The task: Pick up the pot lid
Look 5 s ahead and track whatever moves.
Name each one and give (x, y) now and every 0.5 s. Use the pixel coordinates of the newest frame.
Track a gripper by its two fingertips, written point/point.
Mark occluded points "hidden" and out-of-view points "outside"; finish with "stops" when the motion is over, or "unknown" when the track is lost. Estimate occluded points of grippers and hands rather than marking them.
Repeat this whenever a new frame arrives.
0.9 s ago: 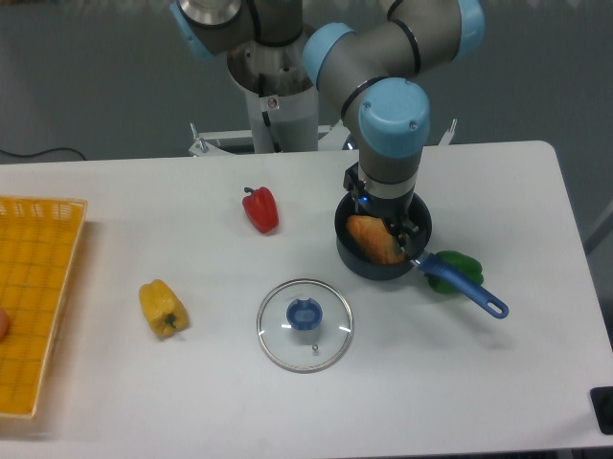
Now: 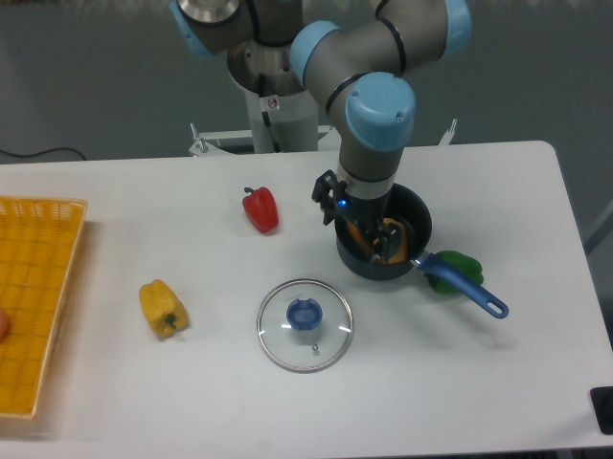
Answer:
gripper: (369, 258)/(329, 224) (349, 279)/(300, 258) (346, 293)/(293, 289) (340, 311)/(288, 313) (338, 313)/(287, 314) (334, 315)/(284, 316) (334, 317)/(284, 318) (330, 319)/(286, 319) (323, 321)/(288, 321) stops

